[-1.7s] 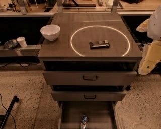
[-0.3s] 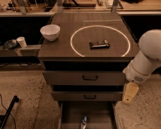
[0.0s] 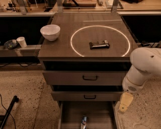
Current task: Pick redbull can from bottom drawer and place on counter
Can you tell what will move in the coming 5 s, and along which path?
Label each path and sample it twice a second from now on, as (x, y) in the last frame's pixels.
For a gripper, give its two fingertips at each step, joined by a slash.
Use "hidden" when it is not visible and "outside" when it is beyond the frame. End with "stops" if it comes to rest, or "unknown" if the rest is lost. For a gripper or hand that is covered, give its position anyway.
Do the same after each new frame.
robot gripper: (121, 112)/(125, 83) (115, 112)/(124, 85) (111, 113)/(122, 86) (104, 110)/(119, 91) (100, 108)/(116, 93) (97, 107)/(114, 94) (95, 110)/(111, 99) (94, 115)/(108, 103) (92, 113)/(106, 101) (91, 112)/(104, 100) (89, 111)/(102, 100)

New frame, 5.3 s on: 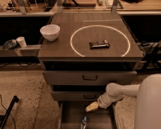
robot gripper: (87, 110)/(99, 100) (87, 110)/(100, 101) (88, 113)/(101, 104) (88, 115)/(102, 106) (86, 114)/(100, 106) (84, 114)/(98, 108) (83, 116)/(96, 110) (82, 120)/(95, 111) (81, 121)/(93, 110) (82, 124)/(93, 110) (83, 125)/(92, 109)

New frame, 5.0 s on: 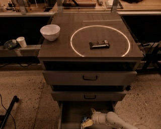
robot gripper: (83, 125)/(92, 109) (82, 127)/(90, 110) (81, 128)/(89, 111) (81, 128)/(89, 112) (81, 128)/(89, 114) (79, 128)/(88, 113) (78, 128)/(88, 113) (77, 128)/(87, 114) (77, 127)/(86, 114) (77, 127)/(86, 115) (76, 128)/(87, 114)

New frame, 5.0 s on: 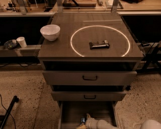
blue and silver Red Bull can: (83, 123) (83, 123) (83, 123) (83, 124) (83, 125) (84, 124) (85, 123) (86, 123) (86, 123) stops
robot gripper: (76, 128)/(87, 114) (77, 128)/(86, 114) (76, 128)/(85, 115) (77, 126)/(83, 117) (78, 125)/(82, 118) (79, 123)/(82, 116) (80, 120)/(82, 114) (80, 120)/(81, 115) (80, 121)/(81, 116) (80, 121)/(81, 115) (80, 120)/(82, 114)

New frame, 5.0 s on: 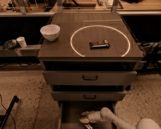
blue and silver Red Bull can: (87, 123) (87, 123) (87, 123) (87, 123) (87, 123) (87, 123) (87, 123) (87, 121) (88, 120) (89, 120) (91, 121)
robot gripper: (80, 120)/(82, 114) (81, 123)/(84, 113) (81, 126)/(86, 111) (82, 128)/(88, 111) (82, 128)/(88, 112) (82, 127)/(86, 114) (82, 125)/(85, 116) (83, 123)/(85, 116) (85, 123)/(85, 115) (87, 125)/(86, 115) (89, 126)/(88, 116)

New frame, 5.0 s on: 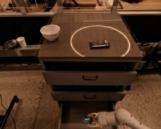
blue and silver Red Bull can: (91, 121) (94, 117) (99, 108) (102, 95) (105, 84) (106, 75) (107, 66) (110, 57) (113, 46) (114, 36) (111, 29)
robot gripper: (89, 126)/(88, 116) (91, 122)/(91, 111) (96, 113)/(95, 103) (98, 100)/(98, 89) (102, 90)/(101, 78) (102, 81)/(101, 69) (103, 71)/(102, 60) (105, 62)/(104, 51) (107, 50)/(107, 40) (108, 38)/(109, 29) (104, 30)/(106, 22)

